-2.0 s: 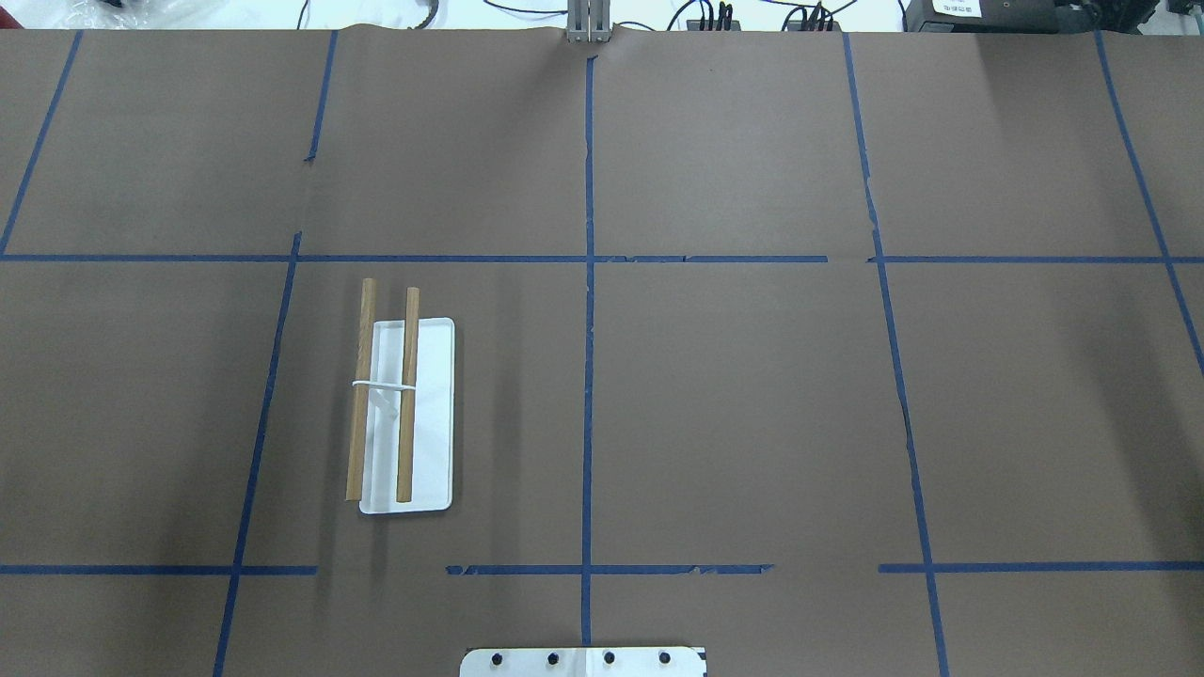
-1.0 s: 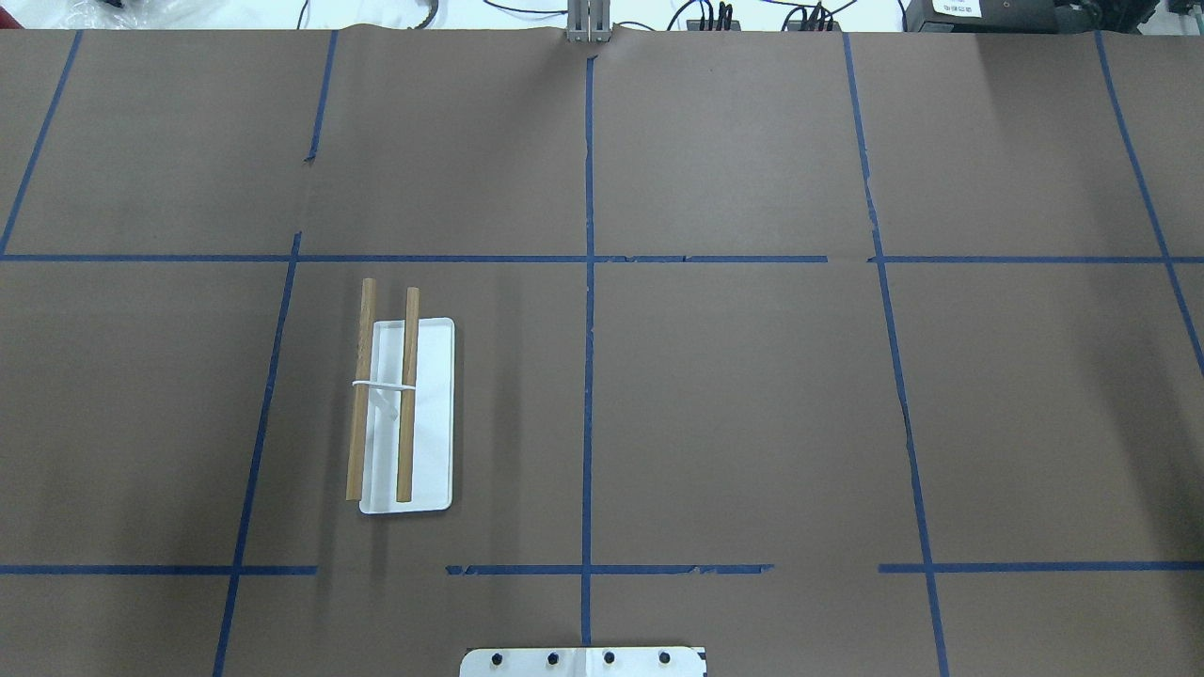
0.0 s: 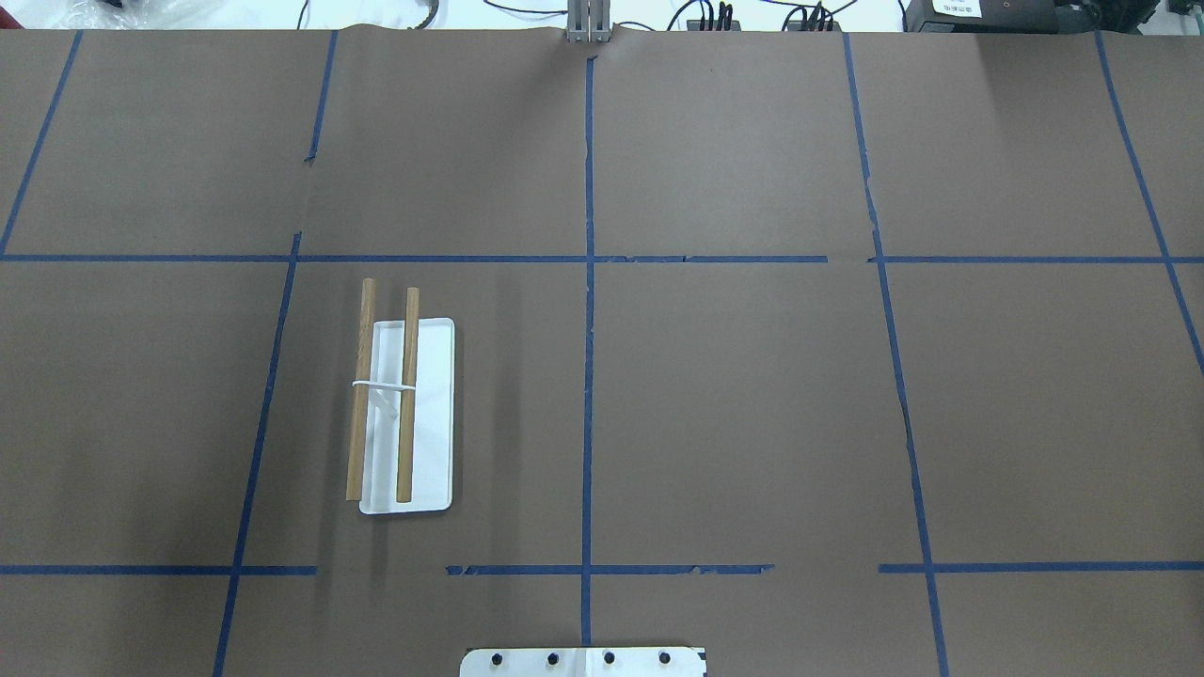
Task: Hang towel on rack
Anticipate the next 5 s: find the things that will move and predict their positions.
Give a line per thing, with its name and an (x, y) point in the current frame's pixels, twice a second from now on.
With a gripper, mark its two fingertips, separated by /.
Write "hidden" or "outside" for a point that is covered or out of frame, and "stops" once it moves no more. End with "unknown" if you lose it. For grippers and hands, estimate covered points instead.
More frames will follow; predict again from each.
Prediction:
purple towel: hidden hidden hidden hidden hidden hidden (1174, 274) (1075, 265) (914, 273) (769, 299) (674, 319)
robot's left gripper: outside outside outside outside outside outside outside outside (29, 118)/(78, 154) (255, 172)/(305, 177) (391, 192)/(453, 171)
robot's right gripper: outside outside outside outside outside outside outside (1133, 240)/(1136, 239) (934, 215)/(937, 214) (761, 232)/(763, 231) (676, 283)/(679, 282)

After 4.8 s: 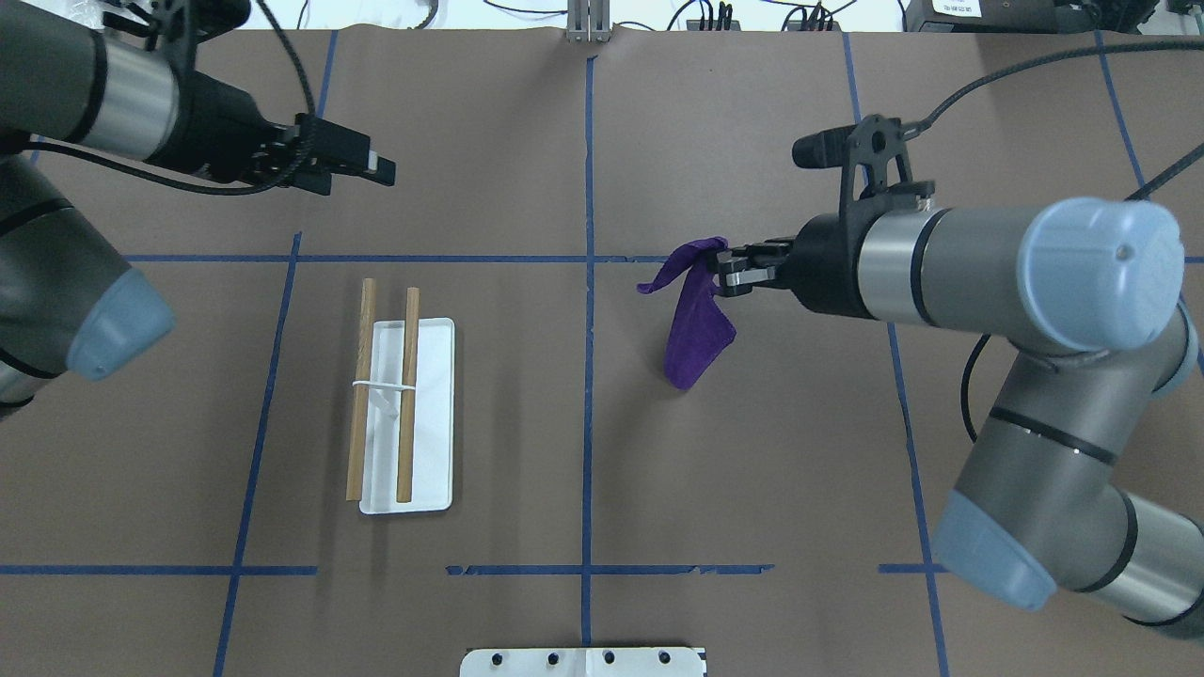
purple towel: (696, 312) (652, 325) (608, 338) (595, 342) (597, 342) (598, 342) (600, 343) (608, 343) (619, 337) (623, 324) (625, 310)
robot's left gripper: (340, 185)/(399, 176) (429, 201)/(481, 176) (514, 260)/(566, 228) (554, 306)/(613, 270) (573, 338)/(629, 307) (604, 323)/(609, 321) (603, 323)/(603, 323) (583, 311)/(583, 311) (549, 306)/(589, 291) (542, 317)/(600, 270) (566, 308)/(608, 251)
robot's right gripper: (708, 261)/(711, 261) (652, 297)/(655, 296) (613, 293)/(616, 292) (605, 289)/(608, 288) (603, 277)/(607, 276) (604, 277)/(607, 275) (607, 279)/(610, 278) (617, 283)/(620, 282) (631, 287)/(635, 286) (633, 267)/(636, 266) (636, 247)/(639, 246)

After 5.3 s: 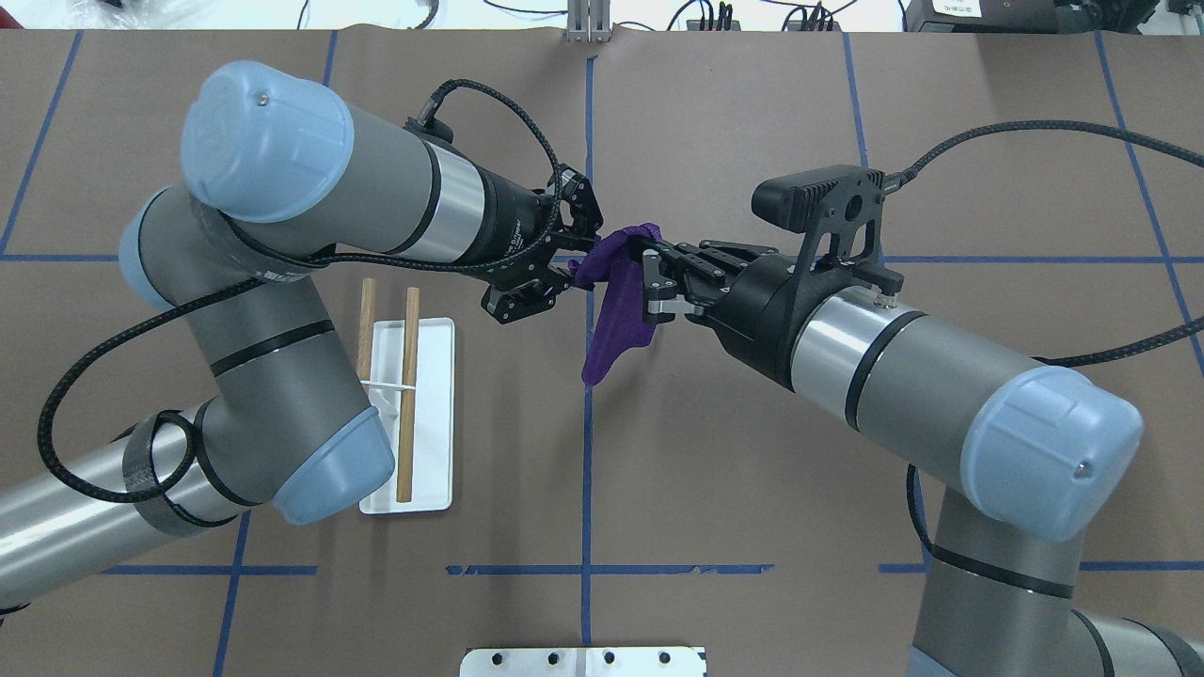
purple towel: (619, 303) (590, 295) (561, 288) (513, 306) (436, 361) (397, 381) (366, 376) (403, 380) stops
robot's left gripper: (590, 281)/(606, 255) (596, 263)/(597, 260) (570, 226)/(571, 224) (504, 245)/(506, 243) (381, 325)/(384, 324) (302, 360)/(304, 361) (267, 349)/(268, 350) (198, 302)/(230, 322) (58, 285)/(118, 309) outside outside
robot's right gripper: (635, 245)/(639, 244) (635, 245)/(638, 244) (635, 279)/(676, 269) (713, 277)/(790, 264) (846, 260)/(915, 237) (966, 248)/(1029, 219) (1009, 239)/(1070, 209) (1072, 245)/(1138, 220) outside outside outside

